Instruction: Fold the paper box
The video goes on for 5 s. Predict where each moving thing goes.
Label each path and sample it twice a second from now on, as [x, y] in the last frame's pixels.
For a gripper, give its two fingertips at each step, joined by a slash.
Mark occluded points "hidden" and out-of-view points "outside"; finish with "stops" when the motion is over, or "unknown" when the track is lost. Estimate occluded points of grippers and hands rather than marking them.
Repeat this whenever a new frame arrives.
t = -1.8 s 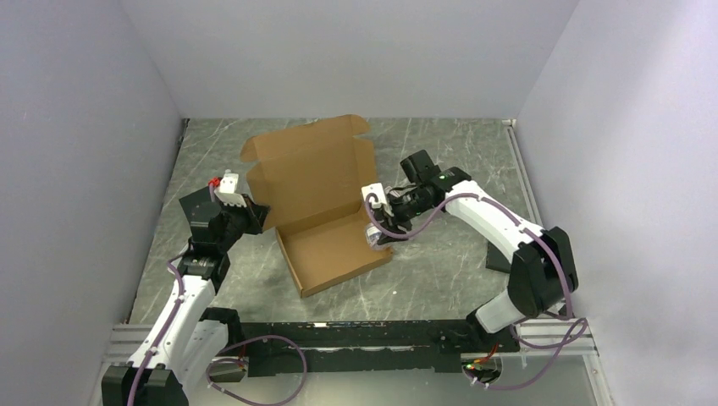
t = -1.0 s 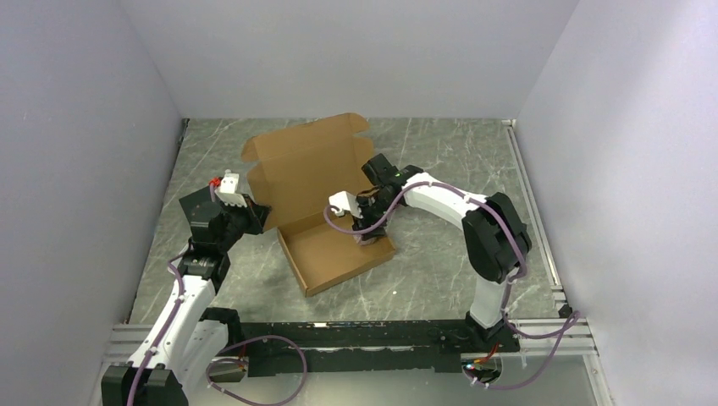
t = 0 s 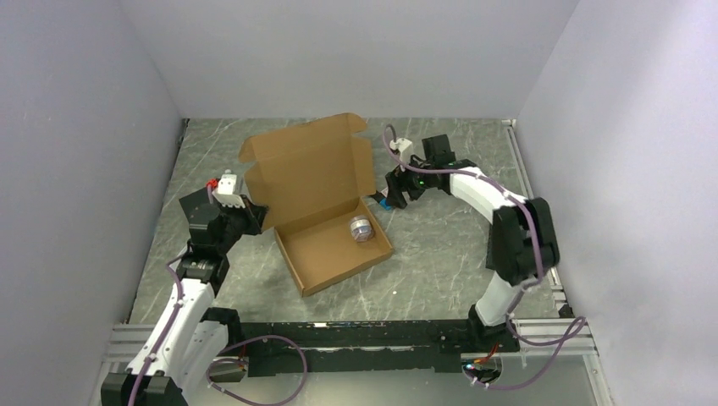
small red and white box: hidden [394, 195] [394, 195] [395, 193] [398, 192] [392, 195] [368, 210] [347, 223] [335, 234] [335, 240] [338, 241]
robot's right gripper: [386, 203]/[400, 190] [392, 202]/[408, 191] [392, 204]/[406, 194] [390, 194]/[396, 189] [405, 196]/[413, 191] [394, 198]/[401, 192] [364, 219]/[368, 211] [348, 228]/[352, 219] [331, 238]/[333, 228] [335, 250]/[338, 230] [372, 225]/[375, 206]

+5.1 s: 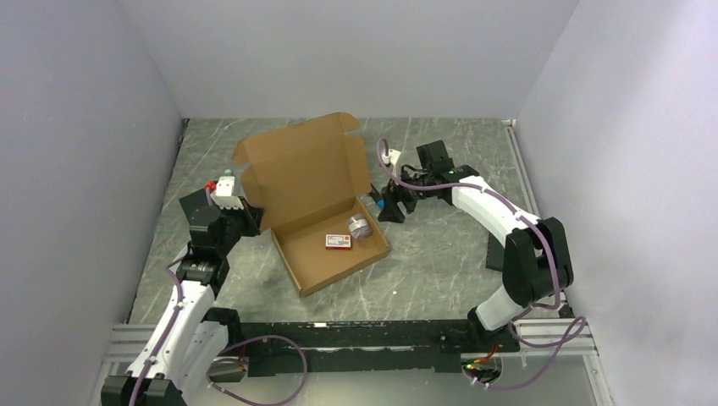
brown cardboard box with lid: [313, 200] [312, 200] [304, 202] [304, 202] [310, 202] [321, 203] [330, 203] [332, 204] [338, 215] stops
small clear round jar: [359, 228] [359, 228] [352, 228] [352, 228] [358, 230] [369, 233] [379, 234] stops
small red and white box: [338, 241] [338, 241] [332, 242] [332, 242] [338, 244] [347, 247] [357, 246] hidden [358, 242] stops
black marker with blue cap: [379, 200] [377, 199] [378, 196] [392, 195] [383, 207] [356, 230] [340, 252] [341, 258] stops
robot's left gripper: [263, 208]/[263, 208] [262, 209]/[262, 209] [255, 211]/[255, 211] [254, 212]/[254, 212] [258, 211]/[258, 211] [271, 210]/[271, 210] [282, 206]/[282, 206] [283, 205]/[286, 204] [254, 201]/[279, 195] [224, 183]/[246, 171] [220, 183]/[232, 177]
robot's right gripper: [378, 219]/[386, 203] [373, 212]/[388, 200] [371, 205]/[389, 194] [383, 200]/[389, 196] [401, 190]/[407, 186] [365, 215]/[368, 208] [344, 257]/[345, 249] [348, 259]/[349, 240] [381, 218]/[385, 198] [383, 215]/[389, 196] [385, 214]/[391, 196]

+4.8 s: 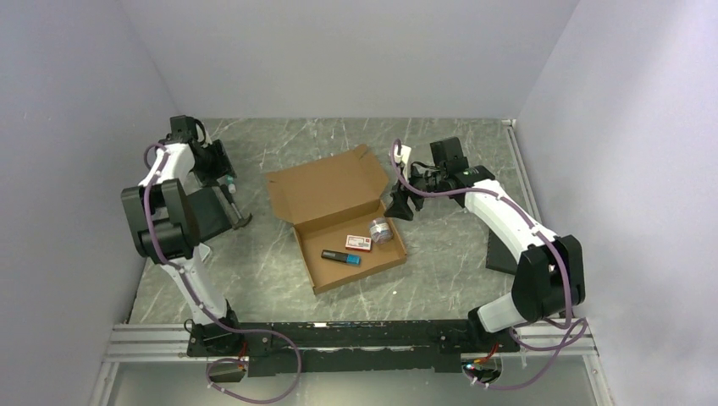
green and white glue stick: [230, 181] [231, 182] [236, 185] [241, 188] [267, 196] [299, 211] [321, 228] [332, 237] stops
robot's left gripper: [220, 184]/[235, 176] [227, 181]/[237, 178] [234, 178]/[237, 178] [241, 184]/[244, 183] [262, 190]/[264, 189] [302, 206]/[305, 206] [328, 227]/[330, 228] [335, 234]/[337, 236] [333, 228]/[337, 231] [313, 211]/[336, 224] [280, 203]/[312, 208]

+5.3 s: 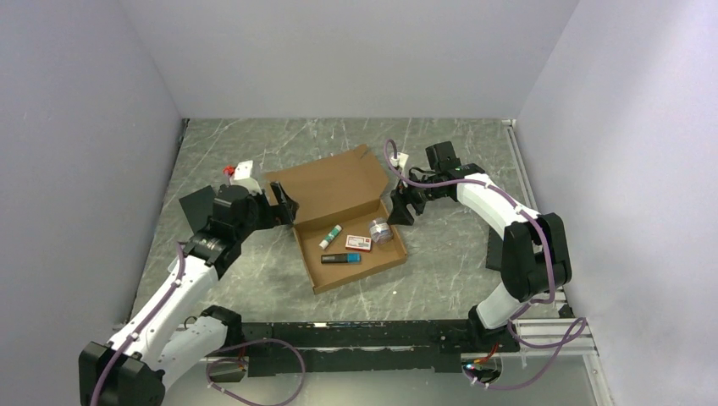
robot's left gripper: [268, 208]/[297, 204] [265, 213]/[286, 201] [268, 213]/[286, 199] [268, 213]/[286, 199] [267, 214]/[282, 197] [268, 217]/[282, 199] [271, 217]/[284, 201] [271, 214]/[284, 197] [265, 205]/[278, 190] [279, 188]/[279, 188] [279, 177]/[279, 177]
robot's right gripper: [388, 222]/[395, 205] [388, 222]/[395, 205] [388, 222]/[395, 205] [388, 222]/[395, 206] [388, 222]/[395, 206] [388, 222]/[395, 206] [388, 222]/[395, 206] [388, 222]/[395, 206] [388, 223]/[395, 206] [388, 223]/[395, 206] [398, 201]/[410, 186]

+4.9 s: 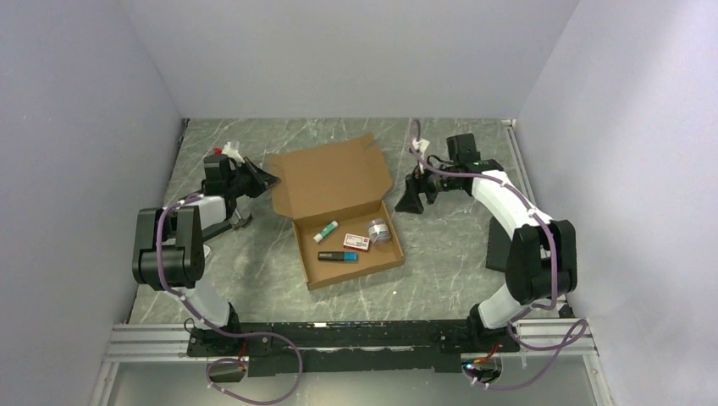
brown cardboard box with lid: [338, 209] [339, 201] [341, 200] [341, 199] [346, 196] [349, 197] [349, 197] [350, 196] [354, 184] [359, 181] [362, 189]
small clear round jar: [379, 231] [380, 233] [380, 237] [380, 236] [389, 230] [390, 231] [390, 231] [391, 229] [395, 217] [398, 214] [401, 221]
small red and white box: [357, 241] [356, 243] [356, 245] [357, 244] [365, 239] [367, 240] [367, 240] [368, 238] [372, 227] [376, 223] [378, 231]
black marker with blue cap: [338, 256] [336, 256] [336, 257] [337, 257] [346, 254] [348, 253] [348, 253] [348, 252] [353, 239] [356, 236] [358, 244]
green and white glue stick: [325, 231] [328, 231] [334, 238] [335, 240] [342, 234] [340, 230] [338, 228] [339, 227] [349, 221] stops
robot's left gripper: [278, 179]/[278, 179] [285, 168]/[285, 168] [286, 170]/[286, 170] [286, 170]/[286, 170] [285, 168]/[295, 168] [278, 174]/[293, 171] [277, 162]/[287, 159] [287, 164]/[287, 164] [300, 157]/[300, 157] [308, 148]/[308, 148] [308, 163]/[308, 163]
robot's right gripper: [396, 208]/[405, 193] [395, 161]/[413, 152] [388, 165]/[397, 161] [391, 152]/[391, 152] [397, 148]/[397, 148] [402, 152]/[402, 152] [403, 153]/[403, 152] [403, 153]/[403, 153] [405, 143]/[405, 143] [408, 143]/[408, 142] [409, 150]/[409, 150]

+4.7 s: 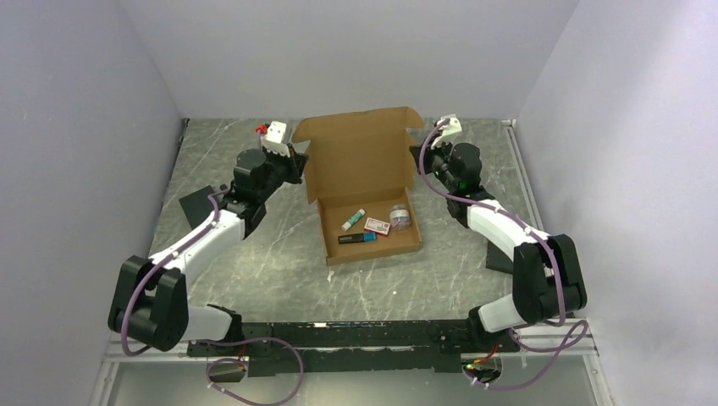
brown cardboard box with lid: [361, 184] [363, 193] [365, 201] [368, 207] [359, 189] [349, 167] [350, 167] [353, 176] [356, 180] [356, 185] [357, 190]
small clear round jar: [399, 216] [402, 225] [404, 231] [406, 236] [395, 222] [381, 203] [383, 199] [387, 205] stops
small red and white box: [377, 225] [379, 235] [382, 242] [384, 247] [373, 231] [359, 211] [361, 207] [365, 213] stops
black marker with blue cap: [357, 238] [359, 248] [362, 255] [365, 259] [353, 243] [338, 220] [340, 216] [344, 224] stops
green and white glue stick: [353, 219] [350, 225] [350, 230] [353, 235] [348, 222] [340, 204] [335, 192] [335, 197] stops
robot's left gripper: [309, 156]/[309, 156] [308, 167]/[308, 167] [312, 174]/[312, 174] [315, 181]/[315, 181] [314, 175]/[314, 175] [299, 132]/[299, 132] [300, 142]/[300, 142] [305, 151]/[305, 151] [307, 160]/[307, 160] [308, 165]/[308, 165] [310, 173]/[310, 173]
robot's right gripper: [410, 147]/[410, 147] [409, 155]/[409, 155] [412, 161]/[412, 161] [415, 167]/[416, 167] [413, 163]/[413, 162] [397, 134]/[397, 134] [394, 142]/[394, 142] [399, 149]/[400, 149] [399, 154]/[399, 154] [400, 161]/[401, 161] [402, 170]/[403, 170]

